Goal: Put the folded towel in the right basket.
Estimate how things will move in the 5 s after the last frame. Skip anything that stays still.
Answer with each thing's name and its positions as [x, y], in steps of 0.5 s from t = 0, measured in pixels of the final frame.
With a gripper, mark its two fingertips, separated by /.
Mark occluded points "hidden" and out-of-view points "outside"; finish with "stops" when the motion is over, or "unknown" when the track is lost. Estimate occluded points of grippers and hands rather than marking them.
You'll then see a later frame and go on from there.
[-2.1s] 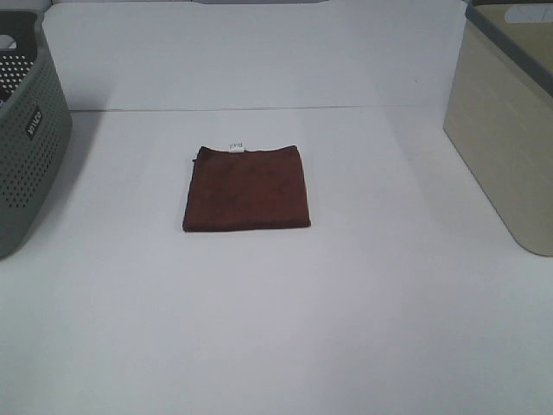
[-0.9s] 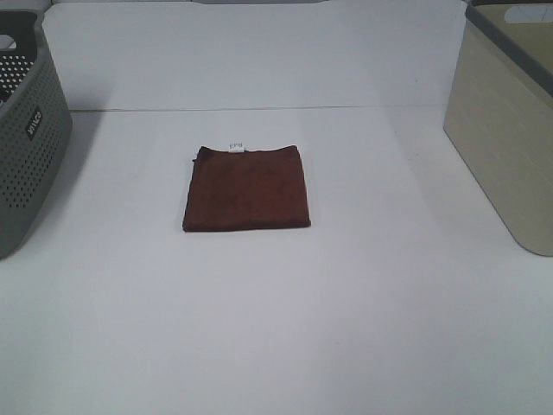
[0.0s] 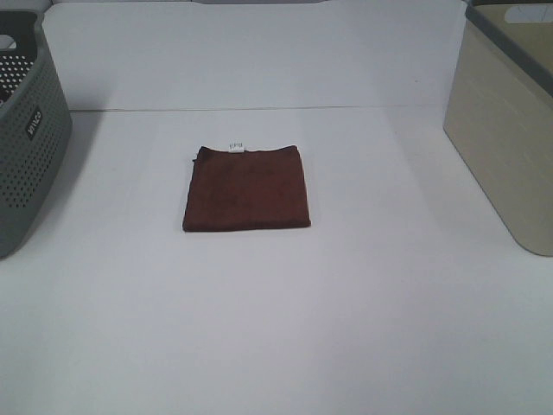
folded brown towel: [247, 189] [247, 189] [247, 189] [247, 189] [247, 189] [247, 189] [247, 189] [247, 189] [245, 189] [236, 190] [227, 191]
black robot gripper: outside outside outside outside outside outside [399, 106]/[452, 120] [325, 138]/[370, 154] [293, 158]/[331, 176] [280, 171]/[309, 181] [268, 183]/[287, 187]

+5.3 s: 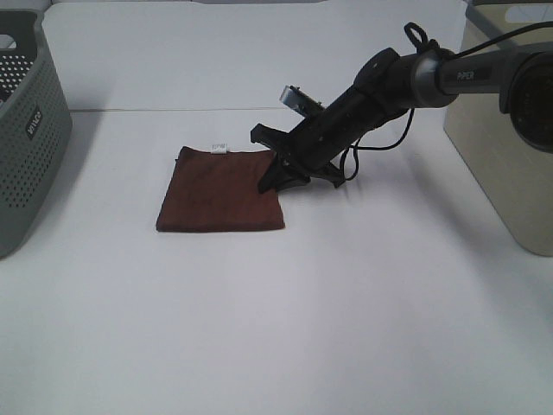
folded brown towel: [222, 191] [245, 185] [315, 130] [400, 57] [497, 23] hidden hidden hidden hidden hidden hidden
black robot gripper: [261, 190]/[275, 189] [269, 164]/[280, 161] [312, 99]/[320, 95] [405, 18]/[412, 14] outside outside outside outside outside outside outside

